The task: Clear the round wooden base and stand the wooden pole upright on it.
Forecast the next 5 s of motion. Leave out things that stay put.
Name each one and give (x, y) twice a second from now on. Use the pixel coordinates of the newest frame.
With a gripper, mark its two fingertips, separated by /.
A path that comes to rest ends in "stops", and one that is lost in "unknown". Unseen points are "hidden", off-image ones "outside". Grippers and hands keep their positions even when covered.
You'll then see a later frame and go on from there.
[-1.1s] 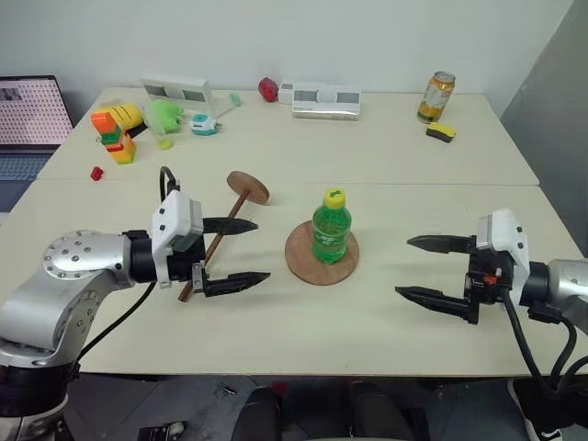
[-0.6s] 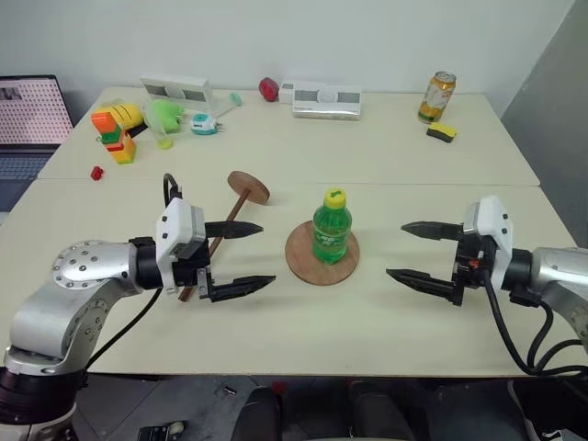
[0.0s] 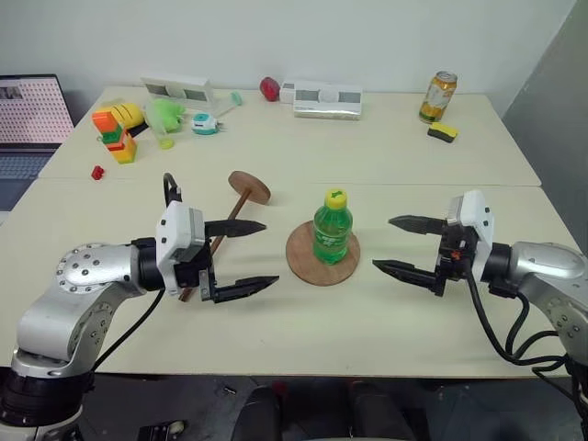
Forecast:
green soda bottle with yellow cap: (331, 229) (331, 229) (332, 225) (356, 207) (420, 169) (427, 170) (429, 171) (436, 173) stops
wooden pole with round disc top: (224, 227) (224, 227) (224, 227) (222, 227) (215, 229) (215, 229) (216, 229) (220, 228) (220, 228) (220, 228) (223, 199)
left gripper: (266, 227)/(279, 277) (267, 228)/(280, 278) (267, 224)/(281, 273) (268, 214)/(285, 261) (275, 204)/(295, 245) (276, 211)/(297, 250) (263, 217)/(281, 248) (236, 230)/(243, 236) (222, 239)/(238, 250) (211, 241)/(230, 253) (215, 216)/(225, 222)
right gripper: (388, 221)/(372, 262) (361, 222)/(342, 256) (339, 217)/(319, 243) (351, 200)/(330, 216) (421, 165)/(397, 174) (431, 179)/(402, 191) (429, 214)/(396, 232) (370, 231)/(361, 269) (351, 239)/(344, 280) (339, 241)/(331, 284) (337, 242)/(328, 287)

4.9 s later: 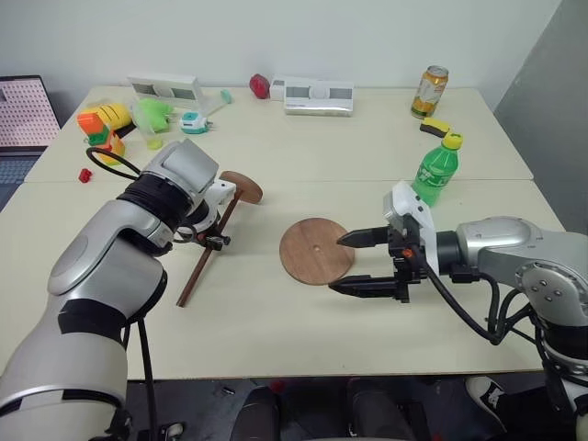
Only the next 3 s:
wooden pole with round disc top: (220, 228) (229, 120) (295, 100) (323, 159) (321, 162) (319, 164) (319, 167)
left gripper: (209, 241)/(219, 248) (231, 147)/(242, 151) (317, 147)/(323, 152) (342, 202)/(345, 211) (338, 203)/(341, 212) (334, 204)/(337, 213) (332, 205)/(335, 214)
right gripper: (336, 242)/(328, 286) (338, 244)/(328, 289) (342, 246)/(330, 289) (359, 241)/(343, 281) stops

